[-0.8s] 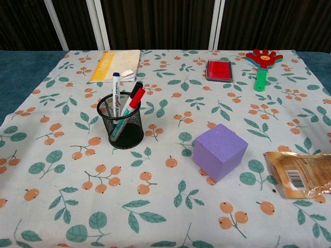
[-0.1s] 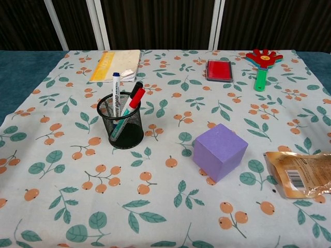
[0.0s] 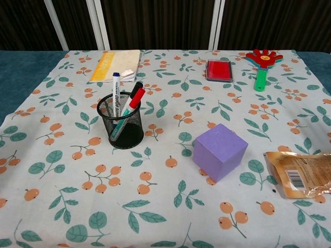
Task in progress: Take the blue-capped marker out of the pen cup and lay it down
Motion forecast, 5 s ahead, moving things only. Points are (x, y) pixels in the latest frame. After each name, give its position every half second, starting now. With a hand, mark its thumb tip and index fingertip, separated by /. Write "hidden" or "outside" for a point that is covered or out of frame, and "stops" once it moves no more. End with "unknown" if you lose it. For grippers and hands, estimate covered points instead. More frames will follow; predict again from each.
five-fingered robot hand: outside outside (0, 67)/(24, 61) (55, 76)/(74, 63) (89, 79)/(101, 68) (102, 84)/(110, 76) (111, 85)/(118, 78) (115, 82)/(121, 77) (115, 83)/(122, 78) (115, 85)/(121, 81) (115, 85)/(120, 81)

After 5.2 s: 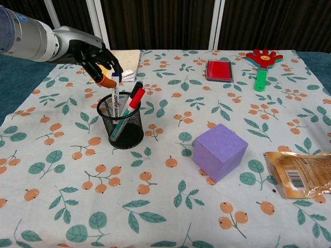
blue-capped white marker: (116, 102) (116, 102) (118, 96) (103, 48) (62, 49) (57, 94) (66, 102) (82, 115) (90, 121) stops
five-fingered robot hand: (115, 85)/(120, 81) (114, 84)/(119, 80) (116, 78)/(122, 74) (98, 22)/(101, 14) (51, 23)/(56, 16) (49, 72)/(57, 69) (60, 82)/(67, 78) (62, 74)/(75, 50) (56, 52)/(71, 9) outside outside

